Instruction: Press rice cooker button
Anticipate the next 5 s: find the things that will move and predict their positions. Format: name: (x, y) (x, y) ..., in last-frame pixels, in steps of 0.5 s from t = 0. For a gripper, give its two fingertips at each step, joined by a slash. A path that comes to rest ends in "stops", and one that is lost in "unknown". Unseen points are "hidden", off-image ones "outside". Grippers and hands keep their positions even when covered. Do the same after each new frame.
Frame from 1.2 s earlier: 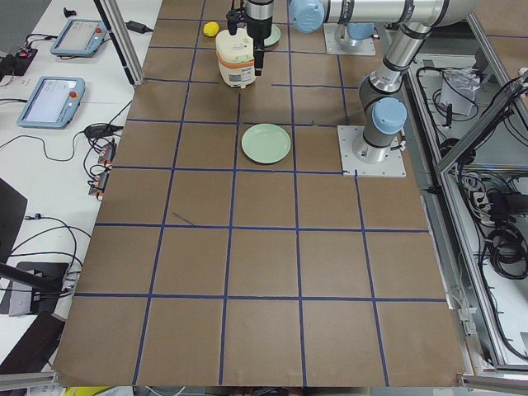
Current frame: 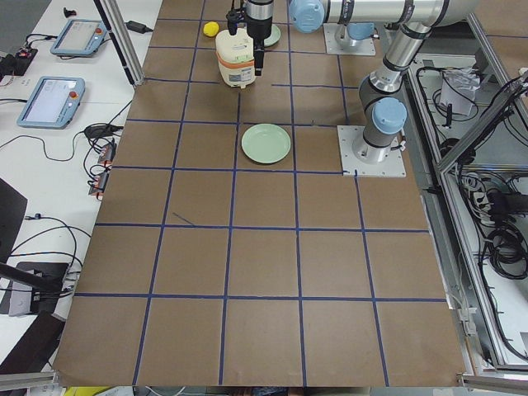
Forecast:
left gripper: outside outside outside outside (247, 18)/(247, 18) (248, 23)/(248, 23) (248, 26)/(248, 26) stops

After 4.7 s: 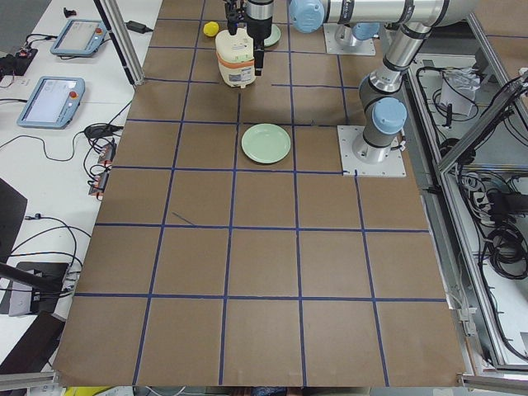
left gripper: (248, 31)/(248, 31) (248, 28)/(248, 28) (248, 23)/(248, 23) (248, 13)/(248, 13) outside outside outside outside outside outside outside

